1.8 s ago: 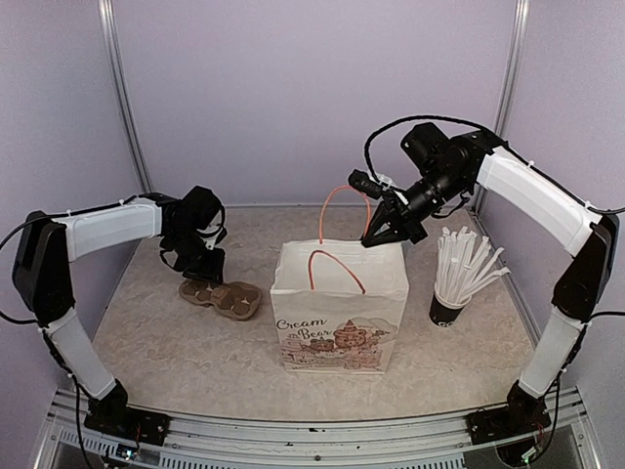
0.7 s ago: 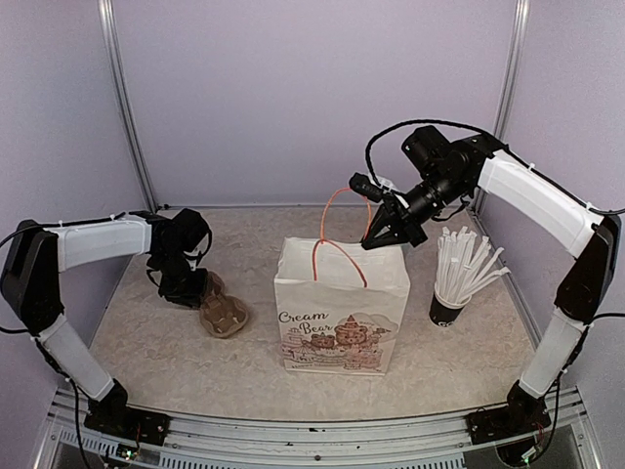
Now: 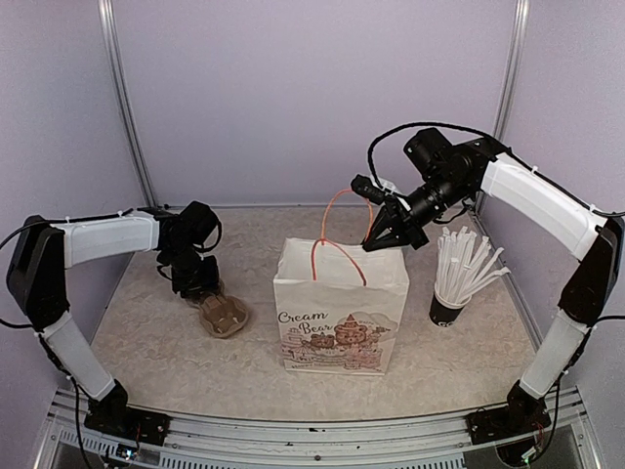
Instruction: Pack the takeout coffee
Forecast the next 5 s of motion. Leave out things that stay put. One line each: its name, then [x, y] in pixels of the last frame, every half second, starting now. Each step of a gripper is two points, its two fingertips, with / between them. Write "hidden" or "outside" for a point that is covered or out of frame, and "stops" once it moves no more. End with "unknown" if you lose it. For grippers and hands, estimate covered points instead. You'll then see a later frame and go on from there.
white paper bag with orange handles: [341, 305] [341, 305] [341, 305] [341, 305] [341, 305] [341, 305] [341, 305] [340, 308] [340, 313] [339, 319] [337, 321]
brown cardboard cup carrier: [216, 303] [218, 301] [221, 299] [222, 298] [222, 298] [222, 298] [224, 294] [246, 258] [290, 247] [333, 236] [334, 266]
robot's left gripper: [200, 297]/[217, 292] [204, 285]/[205, 284] [242, 268]/[249, 267] [218, 266]/[233, 266] [211, 290]/[226, 289] [213, 296]/[227, 295] [219, 294]/[229, 294] [226, 182]/[237, 180] [297, 185]/[303, 189] [337, 224]/[341, 231] [327, 273]/[331, 281]

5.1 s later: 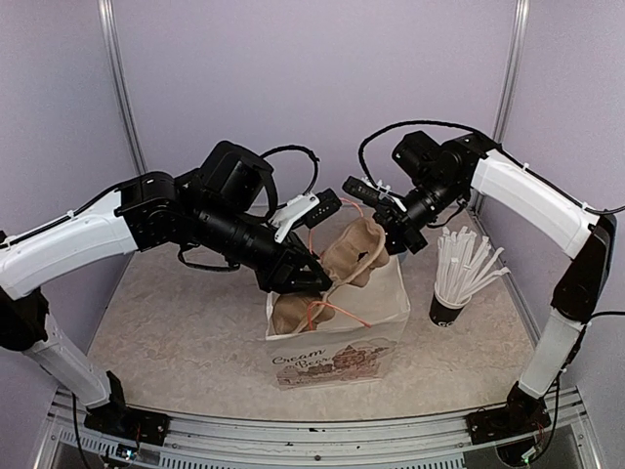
white paper bag with orange handles: [337, 321] [333, 330] [331, 334] [332, 337] [330, 346] [325, 354] [319, 355] [316, 358] [315, 360] [315, 358] [319, 355]
brown cardboard cup carrier: [330, 278] [335, 311] [331, 316] [331, 318] [329, 326] [323, 335] [318, 335] [315, 341] [314, 352] [313, 358] hidden
robot's left gripper: [324, 277]/[329, 285] [327, 310]/[334, 321] [327, 320]/[334, 331] [324, 327]/[332, 338] [319, 328]/[327, 339] [314, 338]/[322, 349] [315, 332]/[324, 343] [306, 341]/[314, 352] [305, 350]/[313, 360] [307, 354]/[316, 365] [310, 352]/[322, 366]
robot's right gripper: [358, 259]/[358, 259] [355, 265]/[355, 265] [352, 270]/[352, 270] [351, 272]/[351, 271] [360, 282]/[351, 270] [374, 289]/[364, 270] [378, 288]/[367, 268] [384, 284]/[373, 263] [382, 279]/[369, 257] stops

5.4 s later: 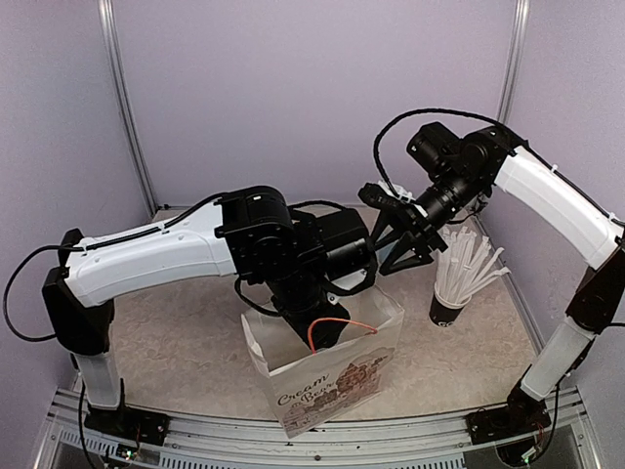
white paper bag with orange handles: [322, 353] [323, 349] [323, 349] [311, 331] [298, 352] [291, 350] [265, 315] [245, 301] stops
brown cardboard cup carrier: hidden hidden hidden [302, 356] hidden [274, 334] [258, 332] hidden hidden hidden hidden
robot's left gripper: [318, 330]/[333, 345] [303, 271]/[319, 285] [278, 239]/[294, 250] [285, 236]/[286, 237] [313, 292]/[314, 294] [308, 308]/[309, 309] [238, 239]/[241, 241] [218, 218]/[237, 228] [199, 206]/[229, 218] stops
robot's right gripper: [382, 271]/[369, 250] [380, 258]/[369, 237] [380, 262]/[369, 243] [370, 256]/[362, 241] [371, 251]/[363, 236] [370, 253]/[363, 239] [360, 252]/[359, 231] [347, 261]/[345, 235] [348, 288]/[343, 260] [347, 292]/[343, 265] [343, 293]/[339, 267]

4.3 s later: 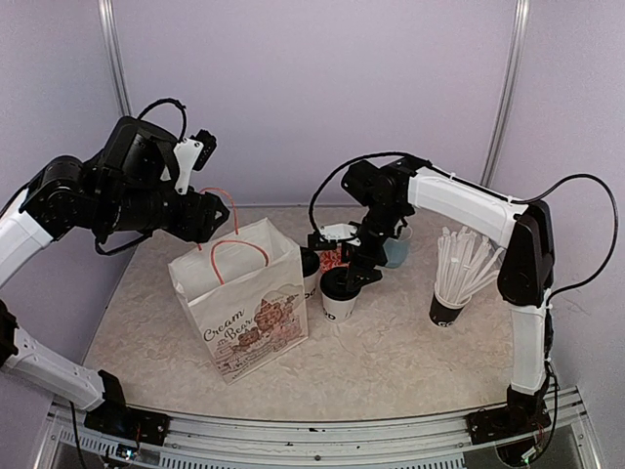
white paper bag with orange handles: [242, 299] [242, 299] [242, 299] [242, 299] [242, 299] [242, 299] [242, 299] [243, 299] [244, 300] [253, 302] [258, 301]
white coffee cup with black lid: [340, 294] [337, 295] [335, 295] [336, 297] [338, 299] [341, 301] [342, 279] [322, 230] [278, 216] [268, 226] [278, 237]
robot's left gripper: [197, 203]/[227, 215] [197, 204]/[228, 216] [197, 206]/[228, 217] [197, 207]/[228, 218] [194, 207]/[226, 217] [195, 208]/[226, 219] [189, 209]/[220, 218] [171, 230]/[201, 236] [206, 243]/[221, 248] [228, 250]/[228, 251] [244, 259]/[245, 260]
robot's right gripper: [349, 291]/[344, 263] [344, 292]/[340, 267] [340, 296]/[336, 268] [338, 297]/[333, 266] [339, 298]/[334, 271] [339, 301]/[335, 276] [350, 289]/[343, 263] [342, 206]/[340, 171] [298, 199]/[294, 155] [284, 240]/[274, 195] [290, 251]/[279, 207]

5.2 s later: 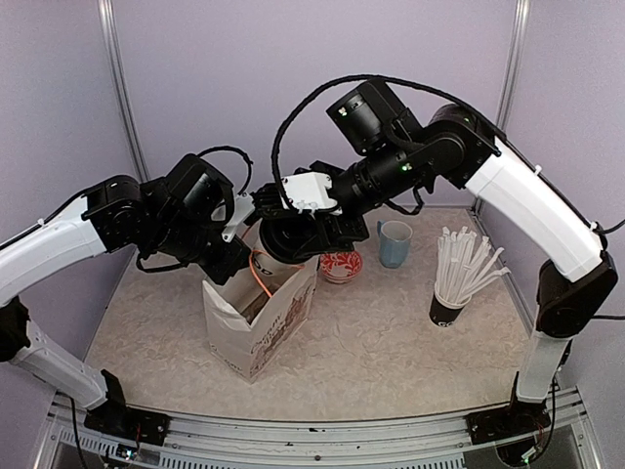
white paper bag with orange handles: [260, 301] [268, 291] [278, 291] [283, 299] [282, 306] [286, 311] [298, 334] [301, 323] [299, 311] [304, 333] [303, 334]
brown cardboard cup carrier: [260, 320] [265, 308] [273, 306] [279, 321] [274, 321] [278, 319] [280, 322] [283, 315] [288, 316] [293, 324] [293, 323]
white coffee cup with black lid: [283, 242] [299, 240] [305, 250] [314, 282] [320, 300] hidden hidden hidden hidden hidden hidden
white coffee cup with black lid: hidden hidden hidden [296, 245] [293, 244] [290, 243] [283, 244] [278, 244] [266, 245] [248, 248] [241, 251]
robot's left gripper: [248, 262]/[249, 263] [244, 239]/[245, 240] [258, 246]/[258, 247] [266, 249]/[267, 251] [259, 231]/[273, 248] [232, 235]/[253, 245] [253, 256]/[273, 265] [261, 282]/[279, 288] [263, 286]/[280, 292] [260, 286]/[277, 292] [266, 292]/[281, 299]
robot's right gripper: [295, 255]/[283, 211] [315, 252]/[303, 206] [317, 263]/[304, 219] [324, 295]/[307, 255] [338, 317]/[319, 279] [349, 341]/[326, 303] [346, 337]/[324, 301] [337, 319]/[320, 281] [330, 315]/[314, 274] [337, 343]/[315, 306] [335, 337]/[315, 302]

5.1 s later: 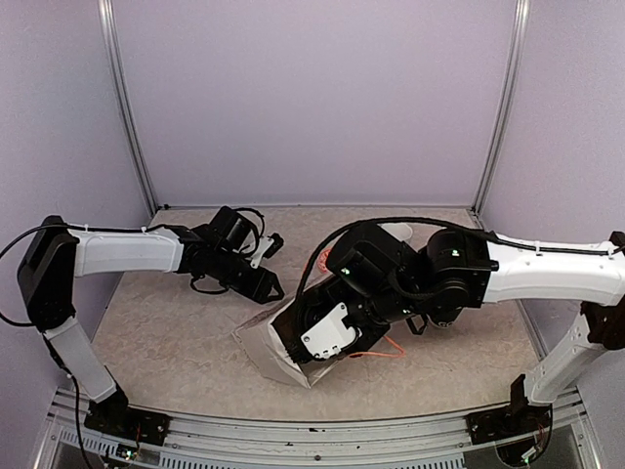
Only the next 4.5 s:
white paper bag with orange handles: [303, 332] [302, 338] [299, 346] [297, 346] [298, 345] [298, 345] [298, 345] [298, 345] [298, 345] [300, 339]
brown cardboard cup carrier: [293, 322] [288, 326] [283, 332] [284, 332] hidden hidden hidden hidden hidden [287, 330]
white coffee cup with black lid: [239, 252] [230, 256] [225, 259] [226, 259] [230, 257] [233, 255] hidden hidden hidden hidden
robot's left gripper: [266, 290]/[282, 297] [251, 266]/[268, 273] [246, 265]/[263, 272] [258, 280]/[275, 287] [252, 262]/[271, 270] [265, 227]/[279, 245] [296, 264]/[305, 285] [291, 250]/[298, 272] [309, 262]/[315, 282] [316, 273]/[317, 274]
robot's right gripper: [332, 340]/[311, 305] [309, 356]/[284, 318] [301, 371]/[276, 333] [331, 348]/[311, 312] [322, 343]/[302, 304] [324, 345]/[303, 306] [326, 346]/[304, 307] stops

